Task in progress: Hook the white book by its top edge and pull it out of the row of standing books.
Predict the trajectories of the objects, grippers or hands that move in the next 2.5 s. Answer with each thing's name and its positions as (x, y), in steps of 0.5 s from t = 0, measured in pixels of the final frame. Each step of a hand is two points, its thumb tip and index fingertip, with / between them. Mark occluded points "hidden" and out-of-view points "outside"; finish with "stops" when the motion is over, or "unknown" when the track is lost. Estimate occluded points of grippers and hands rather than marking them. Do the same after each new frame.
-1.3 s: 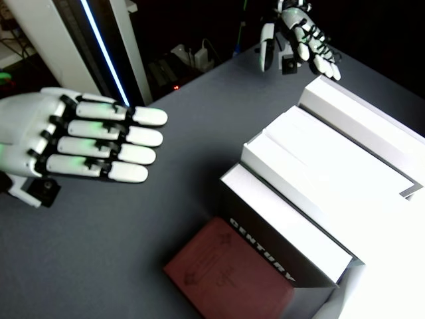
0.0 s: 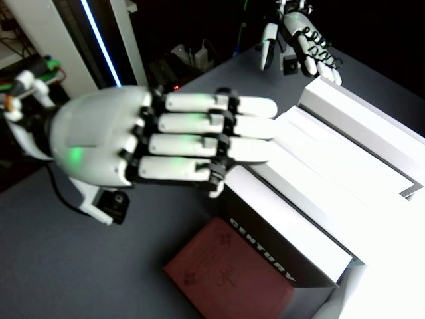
white book: (299, 214) (297, 209) (255, 164) (242, 161) (238, 171) (235, 181)
left robot hand: (206, 113)/(276, 108) (222, 119)/(275, 129) (182, 90)/(229, 94) (155, 86)/(198, 92) (134, 91)/(173, 101) (113, 96)/(148, 110)
right robot hand: (263, 68)/(314, 74) (265, 73)/(312, 79) (267, 66)/(321, 69) (268, 63)/(326, 64) (270, 61)/(327, 61) (271, 58)/(329, 58)

